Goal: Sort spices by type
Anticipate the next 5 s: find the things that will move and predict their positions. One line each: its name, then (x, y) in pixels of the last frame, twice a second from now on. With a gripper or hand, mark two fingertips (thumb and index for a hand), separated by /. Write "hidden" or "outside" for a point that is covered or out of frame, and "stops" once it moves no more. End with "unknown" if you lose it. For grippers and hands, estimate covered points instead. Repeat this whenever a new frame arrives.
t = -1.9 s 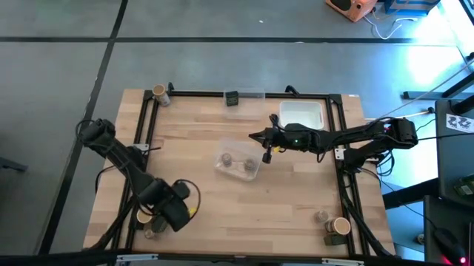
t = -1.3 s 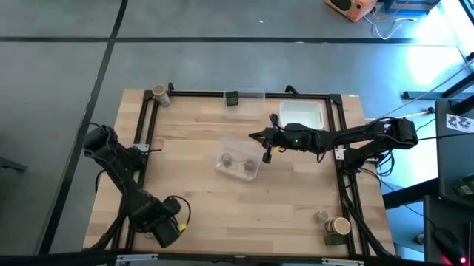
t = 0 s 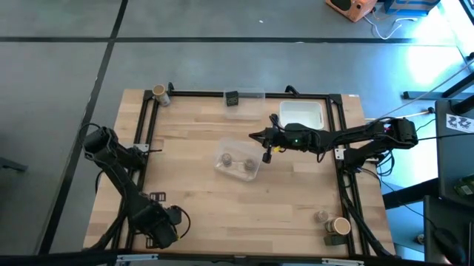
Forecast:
robot's left gripper: (160, 222)/(160, 224) (161, 220)/(161, 222) (174, 208)/(174, 208) (179, 193)/(179, 194) (175, 189)/(176, 190) (173, 185)/(180, 195) (175, 188)/(184, 198) (177, 193)/(184, 202) (182, 192)/(184, 197) (202, 166)/(202, 172) (217, 133)/(217, 139)

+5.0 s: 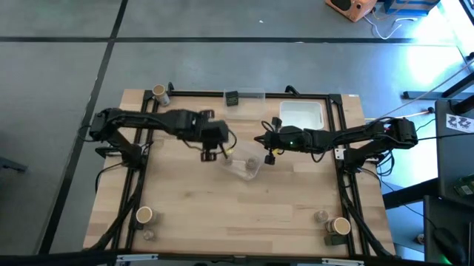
clear plastic bin: (240, 158) (240, 157) (240, 157) (241, 157) (241, 157) (241, 157) (241, 157) (241, 157) (240, 165) (240, 169) (240, 171)
small glass spice jar: (227, 159) (227, 158) (227, 158) (227, 158) (227, 158) (227, 158) (227, 158) (227, 158) (227, 168) (227, 173) (227, 176)
human hand: outside outside (203, 263)/(199, 255) (205, 254)/(201, 246) (206, 251)/(201, 243) (204, 259)/(198, 250) outside outside outside outside outside
robot's left gripper: (217, 133)/(217, 139) (234, 95)/(235, 102) (233, 93)/(234, 99) (232, 98)/(233, 104) (230, 101)/(231, 106) (230, 98)/(231, 107) (233, 112)/(235, 122) (231, 120)/(232, 130) (228, 133)/(228, 142) (220, 140)/(222, 151) (214, 161)/(216, 171)
robot's right gripper: (254, 139)/(255, 138) (260, 143)/(260, 142) (261, 143)/(261, 143) (259, 142)/(259, 141) (259, 142)/(259, 141) (259, 142)/(259, 141) (259, 142)/(259, 141) (258, 142)/(258, 141) (258, 142)/(258, 141) (258, 142)/(259, 141) (255, 159)/(255, 159)

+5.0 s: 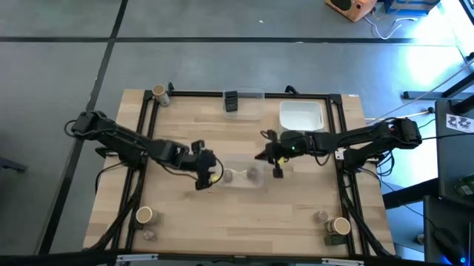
robot's left gripper: (214, 161)/(216, 171) (215, 176)/(216, 187) (220, 182)/(220, 193) (221, 182)/(221, 194) (221, 182)/(221, 194) (221, 181)/(221, 193) (221, 181)/(221, 193) (221, 181)/(221, 193) (221, 181)/(221, 193) (221, 181)/(221, 193) (215, 186)/(215, 198)
robot's right gripper: (255, 159)/(255, 159) (269, 183)/(269, 183) (290, 208)/(290, 207) (311, 212)/(312, 211) (313, 216)/(316, 209) (315, 220)/(322, 207) (320, 222)/(327, 210) (321, 222)/(327, 211) (322, 220)/(325, 212) (304, 214)/(306, 205) (267, 193)/(269, 183)

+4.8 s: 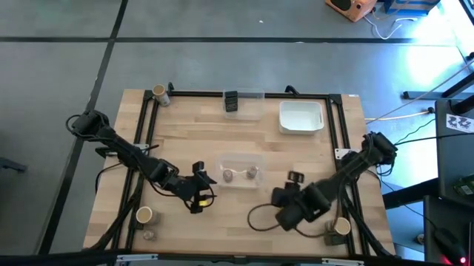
small glass spice jar: hidden (247, 182) (241, 168) hidden hidden hidden hidden hidden hidden hidden (243, 167)
robot's left gripper: (217, 184)/(217, 196) (211, 183)/(211, 194) (207, 181)/(209, 191) (207, 182)/(208, 193) (207, 182)/(209, 192) (207, 182)/(209, 192) (207, 182)/(209, 192) (208, 182)/(210, 193) (208, 182)/(210, 193) (208, 182)/(210, 192) (212, 175)/(213, 186)
robot's right gripper: (281, 201)/(283, 192) (255, 184)/(256, 174) (246, 170)/(247, 161) (245, 168)/(245, 159) (245, 165)/(245, 157) (241, 167)/(242, 158) (243, 169)/(244, 161) (244, 170)/(244, 161) (243, 171)/(243, 160) (248, 179)/(248, 167) (264, 184)/(264, 172)

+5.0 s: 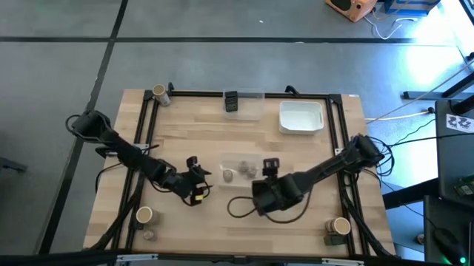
robot's left gripper: (212, 175)/(213, 186) (229, 169)/(229, 185) (213, 183)/(210, 201) (175, 197)/(174, 215) (163, 199)/(159, 216) (150, 203)/(147, 220) (146, 207)/(143, 224) (148, 207)/(145, 224) (148, 207)/(146, 224) (151, 208)/(150, 222) (171, 197)/(170, 211)

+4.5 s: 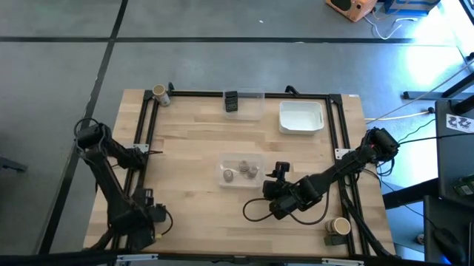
spice canister with tan lid: hidden hidden hidden (238, 149) (251, 143) (263, 137) hidden hidden hidden hidden hidden
robot's left gripper: (151, 208)/(150, 222) (171, 197)/(170, 211) (199, 168)/(198, 183) (231, 138)/(231, 153) (252, 122)/(252, 136) (261, 122)/(260, 135) (262, 131)/(259, 142) (264, 131)/(261, 144) stops
robot's right gripper: (265, 187)/(267, 175) (271, 184)/(273, 173) (279, 174)/(282, 162) (289, 167)/(293, 156) (291, 160)/(296, 150) stops

